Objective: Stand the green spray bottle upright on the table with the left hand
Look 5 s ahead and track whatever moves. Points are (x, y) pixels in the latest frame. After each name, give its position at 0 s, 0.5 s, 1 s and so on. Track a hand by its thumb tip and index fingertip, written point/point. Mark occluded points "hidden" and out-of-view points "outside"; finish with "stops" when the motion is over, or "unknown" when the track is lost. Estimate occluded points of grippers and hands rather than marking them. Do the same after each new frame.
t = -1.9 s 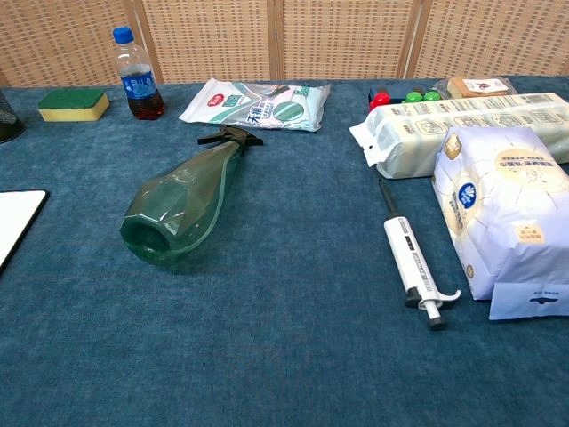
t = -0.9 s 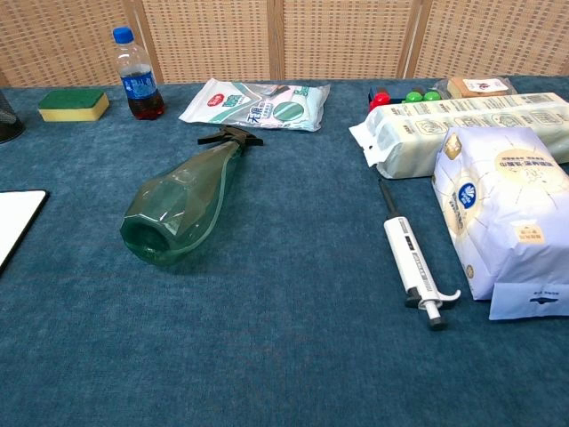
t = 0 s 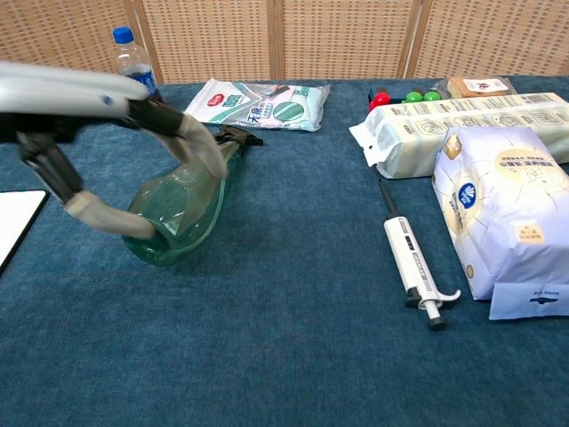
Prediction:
green spray bottle: (184, 199) (184, 199) (164, 183) (139, 168) (132, 165) stops
left robot hand: (152, 232)/(221, 173) (216, 296)/(272, 246) (135, 286)/(188, 244) (34, 240)/(85, 207) (15, 221)/(81, 184) (23, 153)/(76, 114) (58, 139)/(91, 99) (107, 145)/(125, 107) (157, 156)/(170, 122) (186, 172)/(195, 138) (192, 180)/(203, 145)

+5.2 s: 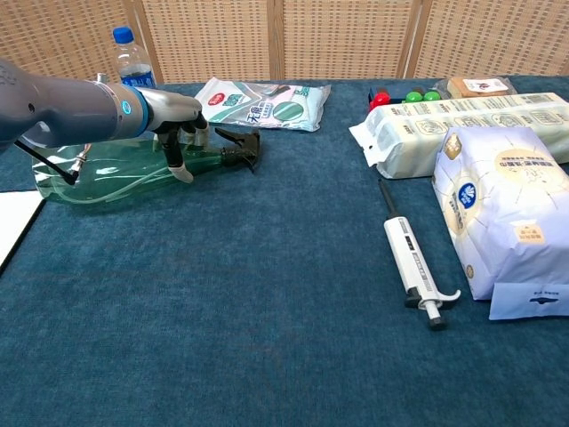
green spray bottle: (130, 166) (132, 156) (98, 104) (92, 92) (118, 109) (129, 130) (131, 148) (115, 157) (116, 158) (104, 163) (101, 165)
left robot hand: (191, 180)/(204, 144) (196, 150)/(203, 119) (140, 55)/(138, 24) (104, 26)/(92, 1) (118, 55)/(107, 8) (131, 94)/(117, 41) (133, 123)/(118, 69) (112, 133)/(124, 96) (116, 136)/(130, 93) (97, 129)/(130, 100) (77, 117)/(127, 93)

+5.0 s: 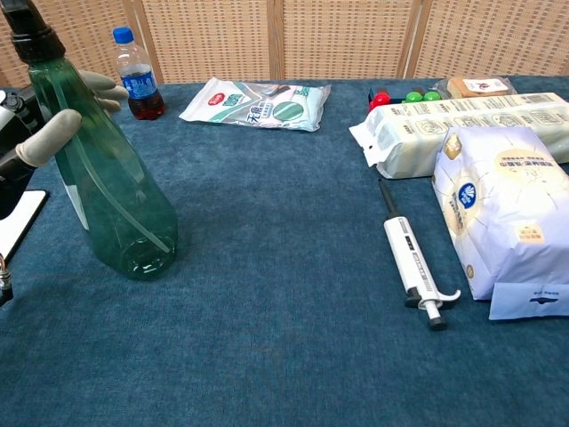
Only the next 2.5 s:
left robot hand: (77, 117)/(127, 93) (45, 105)/(109, 81) outside outside outside outside

